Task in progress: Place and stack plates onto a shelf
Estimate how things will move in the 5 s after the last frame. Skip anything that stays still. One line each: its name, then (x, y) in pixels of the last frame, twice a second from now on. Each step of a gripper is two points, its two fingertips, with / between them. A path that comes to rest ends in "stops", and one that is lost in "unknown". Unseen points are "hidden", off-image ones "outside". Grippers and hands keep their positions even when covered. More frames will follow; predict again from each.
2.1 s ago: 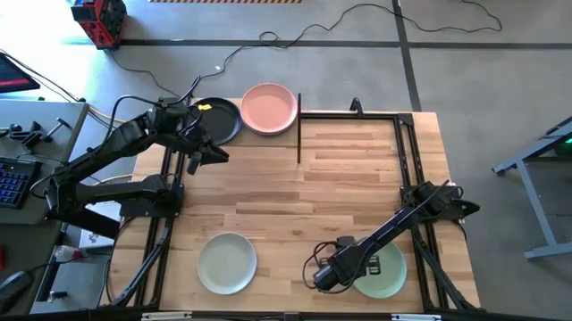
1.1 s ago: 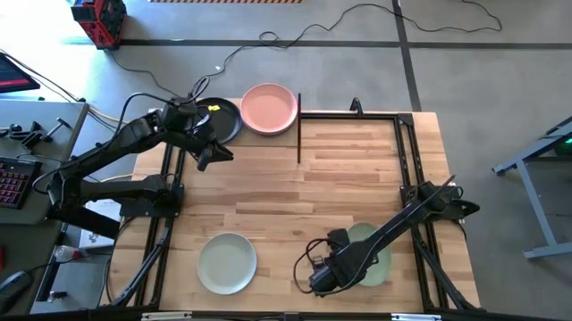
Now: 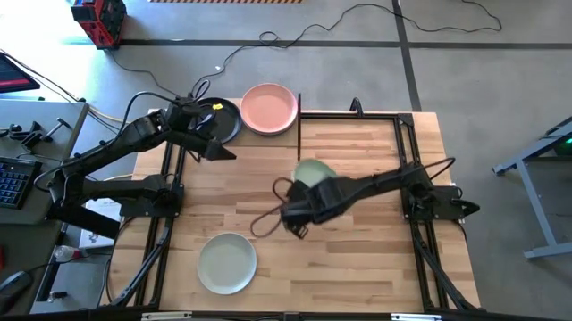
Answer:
green plate: (316, 184) (292, 155) (285, 158) (277, 161) (272, 163) (271, 161) (270, 159) (268, 157) (257, 151) (237, 133) (223, 123)
robot's left gripper: (234, 156)/(236, 158) (235, 155)/(237, 155) (238, 154)/(241, 154) (242, 152)/(245, 151) (243, 152)/(247, 151) (245, 152)/(246, 152) (245, 152)/(246, 152) (244, 151)/(244, 151) (233, 148)/(234, 148) (215, 135)/(215, 135) (185, 120)/(185, 120)
robot's right gripper: (307, 207)/(307, 207) (295, 185)/(295, 185) (295, 179)/(295, 179) (296, 185)/(296, 185) (292, 181)/(292, 181) (291, 179)/(291, 179) (289, 179)/(288, 177) (293, 177)/(289, 167) (303, 177)/(300, 167) stops

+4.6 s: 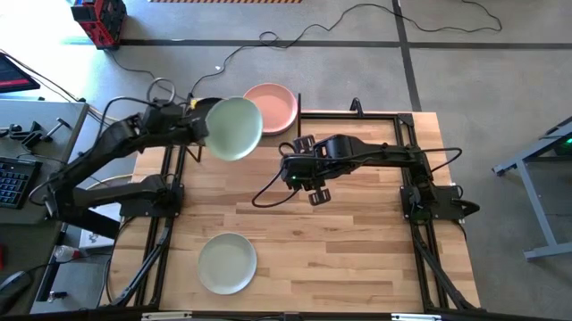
green plate: (232, 128) (221, 122) (210, 116) stops
robot's left gripper: (209, 132)/(209, 132) (180, 122)/(181, 122) (180, 122)/(180, 122) (183, 123)/(183, 122) (184, 120)/(187, 120) (180, 120)/(185, 119) (179, 123)/(183, 122) (192, 139)/(196, 139) (197, 158)/(200, 160) (200, 177)/(201, 181) (207, 202)/(207, 206)
robot's right gripper: (303, 177)/(300, 167) (303, 178)/(301, 168) (303, 180)/(301, 170) (303, 180)/(301, 170) (303, 180)/(301, 170) (302, 179)/(301, 169) (300, 179)/(299, 169) (296, 184)/(296, 173) (271, 186)/(275, 177) (268, 211)/(273, 203) (268, 226)/(275, 218)

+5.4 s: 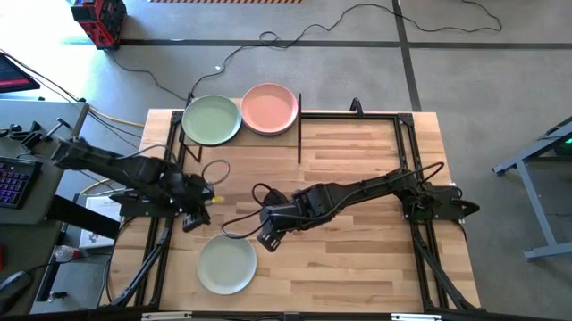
light grey plate: (227, 263) (227, 263) (227, 263) (227, 264) (227, 264) (226, 264) (219, 253) (220, 238) (224, 217) (220, 183) (215, 138)
robot's left gripper: (210, 219)/(210, 222) (212, 225)/(213, 229) (219, 231)/(220, 235) (220, 232)/(221, 236) (221, 236)/(222, 240) (221, 239)/(221, 240) (213, 227)/(213, 227) (208, 218)/(208, 218) (205, 197)/(205, 197) (197, 173)/(197, 173) (186, 137)/(186, 137)
robot's right gripper: (269, 226)/(275, 218) (269, 226)/(275, 218) (269, 226)/(275, 218) (269, 227)/(275, 220) (269, 229)/(276, 222) (270, 227)/(276, 220) (270, 227)/(277, 220) (274, 219)/(280, 211) (281, 192)/(287, 183) (284, 161)/(289, 153) (281, 154)/(284, 145)

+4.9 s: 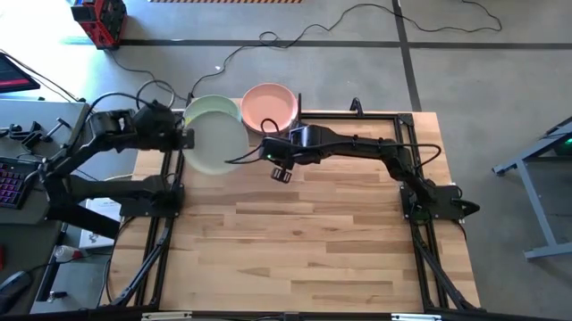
light grey plate: (215, 143) (215, 121) (202, 115) (204, 113) (208, 116) (210, 118) (216, 120) stops
robot's left gripper: (187, 142)/(187, 142) (190, 119)/(190, 119) (172, 119)/(172, 119) (174, 115)/(175, 115) (180, 117)/(180, 116) (180, 117)/(182, 116) (184, 121)/(187, 121) (178, 121)/(182, 121) (182, 129)/(186, 128) stops

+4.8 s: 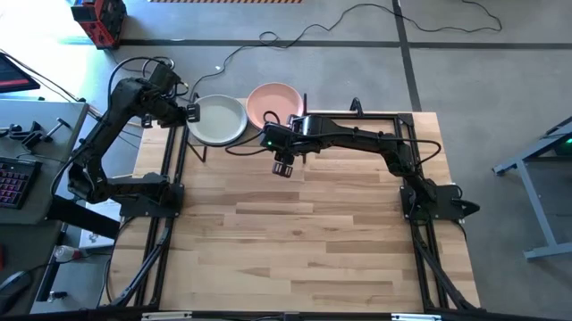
robot's left gripper: (182, 125)/(186, 124) (183, 124)/(186, 124) (185, 126)/(188, 126) (181, 128)/(184, 128) (186, 119)/(189, 120) (203, 139)/(206, 140) (221, 144)/(222, 146) (221, 141)/(223, 143) (219, 142)/(220, 145) (224, 156)/(225, 159) (231, 170)/(231, 173)
robot's right gripper: (280, 153)/(283, 144) (280, 153)/(283, 144) (280, 153)/(283, 144) (282, 153)/(285, 145) (297, 152)/(300, 143) (317, 136)/(321, 128) (320, 149)/(325, 142) (324, 154)/(328, 147) stops

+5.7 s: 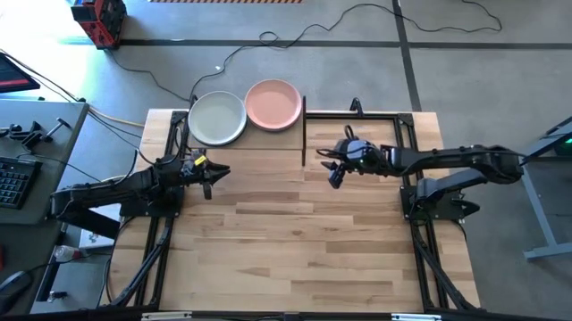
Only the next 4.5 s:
robot's left gripper: (230, 169)/(231, 171) (230, 168)/(231, 171) (230, 168)/(231, 171) (230, 168)/(231, 171) (227, 169)/(228, 172) (226, 170)/(226, 173) (227, 176)/(226, 180) (226, 185)/(226, 189) stops
robot's right gripper: (322, 162)/(326, 155) (326, 172)/(330, 165) (337, 187)/(340, 181) (342, 191)/(345, 185) (342, 191)/(345, 184) (344, 185)/(347, 179) (353, 172)/(354, 165) (366, 166)/(366, 158) (359, 174)/(360, 167) (359, 174)/(360, 167)

